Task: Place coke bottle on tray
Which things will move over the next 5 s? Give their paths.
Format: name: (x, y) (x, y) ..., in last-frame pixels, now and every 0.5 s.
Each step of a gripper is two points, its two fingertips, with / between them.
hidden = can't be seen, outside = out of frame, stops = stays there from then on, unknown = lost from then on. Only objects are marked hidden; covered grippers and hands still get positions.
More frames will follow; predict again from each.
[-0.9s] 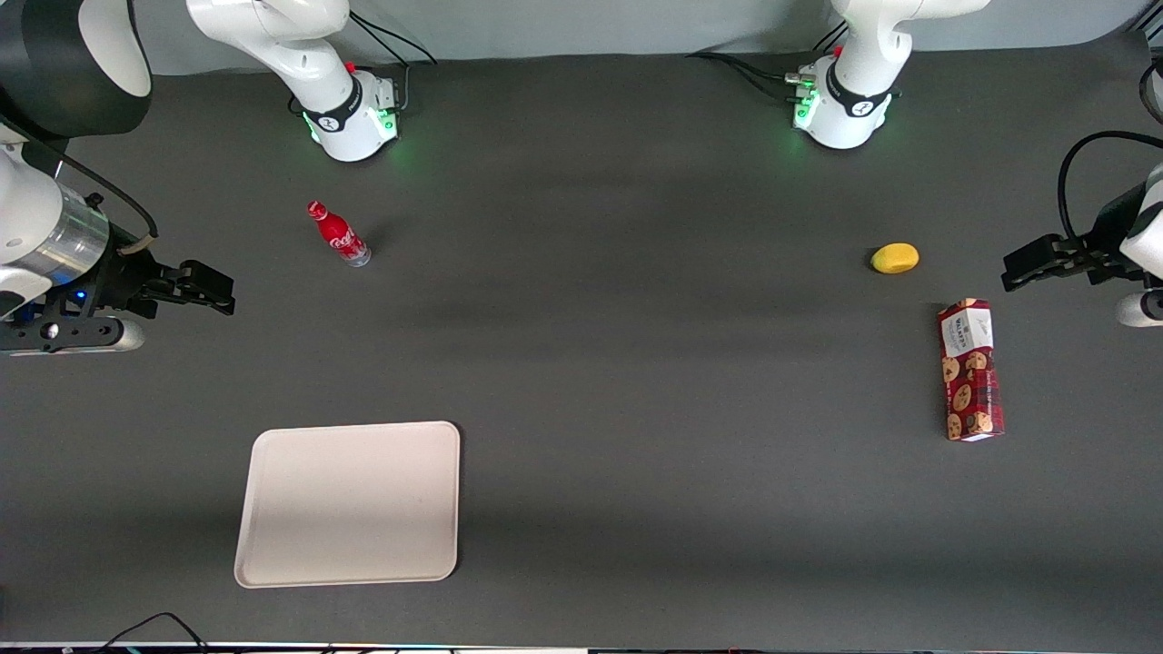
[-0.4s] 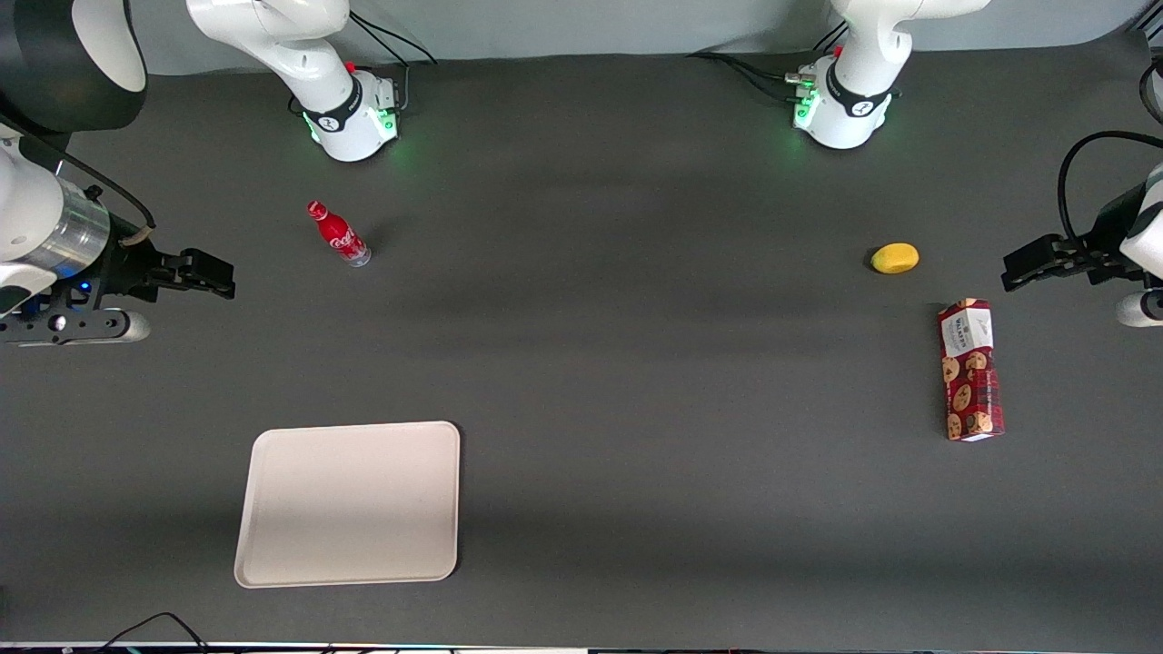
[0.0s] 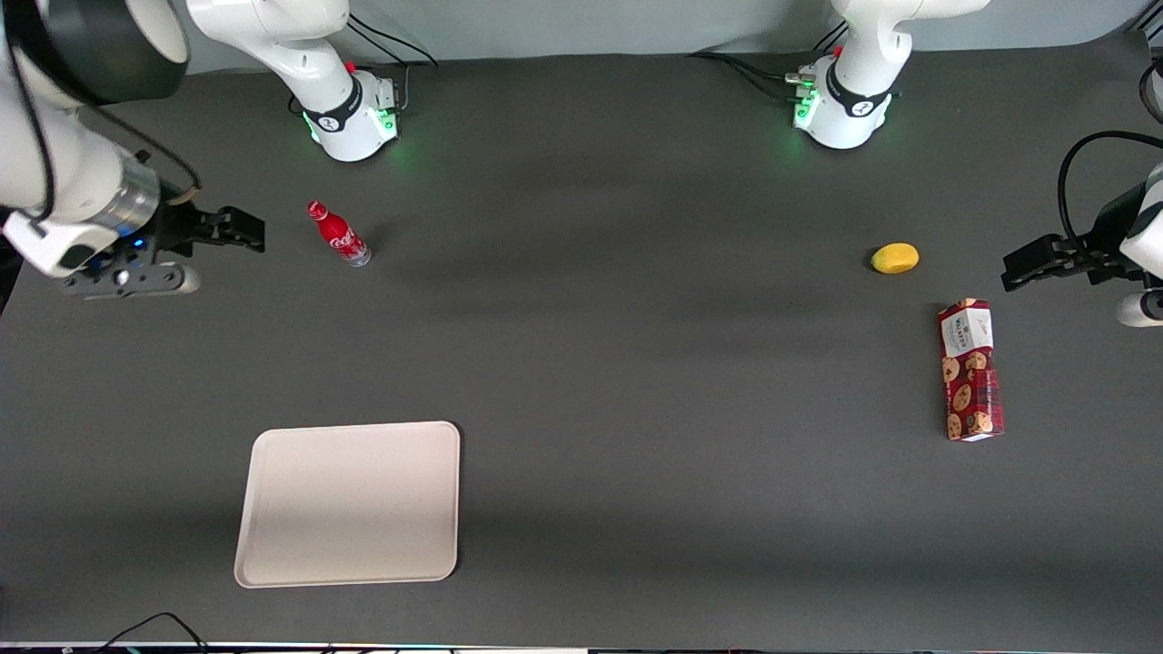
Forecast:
red coke bottle: (342, 236) (342, 236) (342, 236) (342, 236) (342, 236) (334, 242) (313, 248) (269, 294) (230, 365) (245, 445) (256, 479)
gripper: (195, 251)/(261, 247) (264, 220)/(317, 218) (295, 224)/(342, 223) (300, 221)/(342, 221) (311, 216)/(331, 217) (309, 219)/(325, 219) (279, 223)/(298, 222) (219, 259)/(241, 255) (167, 358)/(190, 349) (204, 465)/(223, 454) (226, 478)/(243, 468)

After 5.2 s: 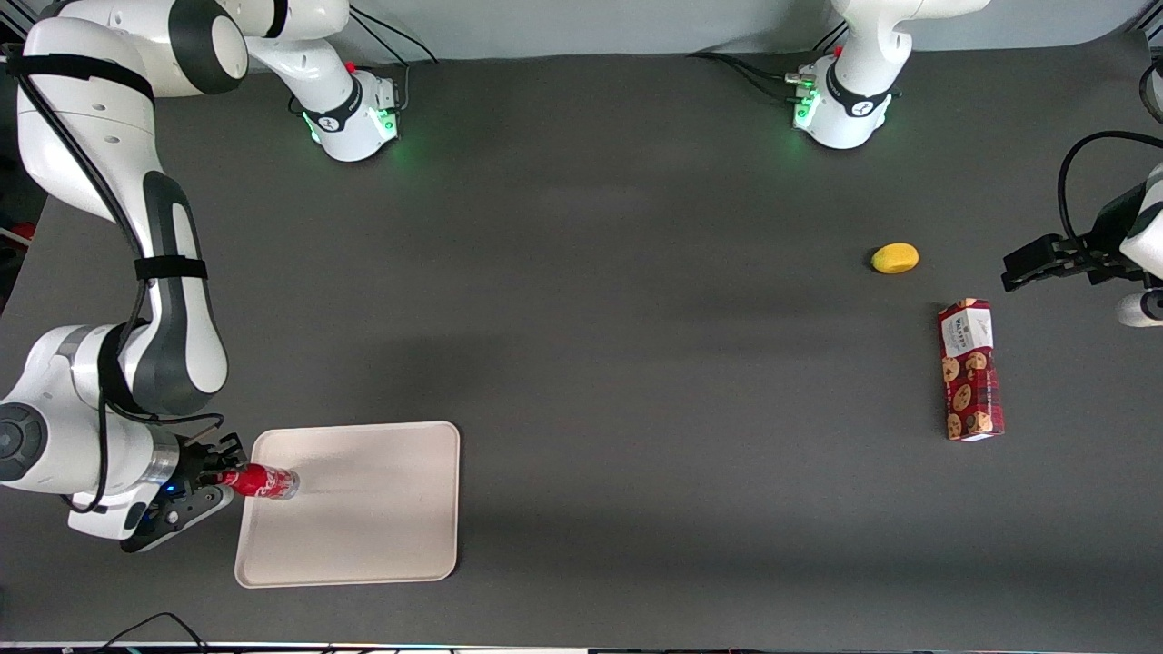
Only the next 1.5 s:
gripper: (219, 482)/(244, 468) (162, 464)/(223, 434) (117, 299)/(187, 281) (149, 223)/(213, 209)

